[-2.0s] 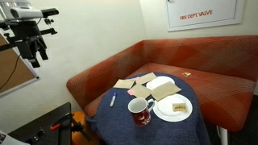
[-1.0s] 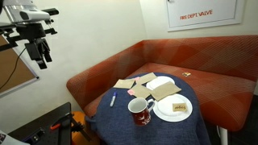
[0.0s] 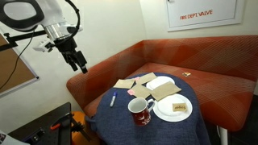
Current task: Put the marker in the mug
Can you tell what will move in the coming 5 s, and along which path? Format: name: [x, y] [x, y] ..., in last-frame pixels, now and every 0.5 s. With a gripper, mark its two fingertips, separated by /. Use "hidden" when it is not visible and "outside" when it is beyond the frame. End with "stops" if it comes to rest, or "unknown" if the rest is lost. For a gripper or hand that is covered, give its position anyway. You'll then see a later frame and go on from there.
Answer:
gripper: [86, 73]/[77, 70] [100, 77]/[89, 76] [108, 82]/[96, 83] [113, 86]/[102, 87] [115, 90]/[104, 89] [117, 90]/[106, 90] [117, 93]/[106, 93] [118, 95]/[107, 95] [119, 97]/[109, 96] [119, 97]/[111, 97] [117, 97]/[114, 97]

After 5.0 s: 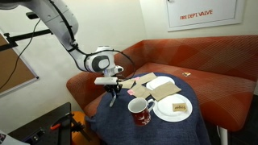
marker with blue cap: [114, 99] [114, 98] [116, 92] [116, 85] [117, 78] [118, 75] [121, 74] [125, 74] [124, 75] [125, 77] [133, 80]
gripper: [117, 97]/[114, 97] [117, 95]/[114, 95] [119, 89]/[116, 89] [121, 83]/[118, 82] [122, 77]/[119, 76] [122, 74]/[120, 73] [125, 73]/[125, 72] [128, 72]/[129, 71] [124, 76]/[126, 74] [124, 76]/[127, 74] [133, 81]/[135, 78]

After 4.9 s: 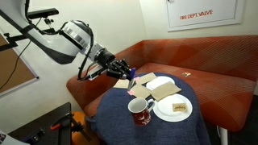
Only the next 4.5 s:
marker with blue cap: [132, 79] [139, 85] [144, 90] [144, 92] [143, 96] [142, 105] stops
gripper: [132, 80]/[134, 77] [139, 86]/[142, 83] [144, 92]/[146, 88] [145, 91]/[147, 88] [143, 95]/[145, 92] [138, 97]/[145, 88] [135, 90]/[142, 80] [132, 81]/[140, 71] [126, 69]/[135, 60] [122, 59]/[131, 51]

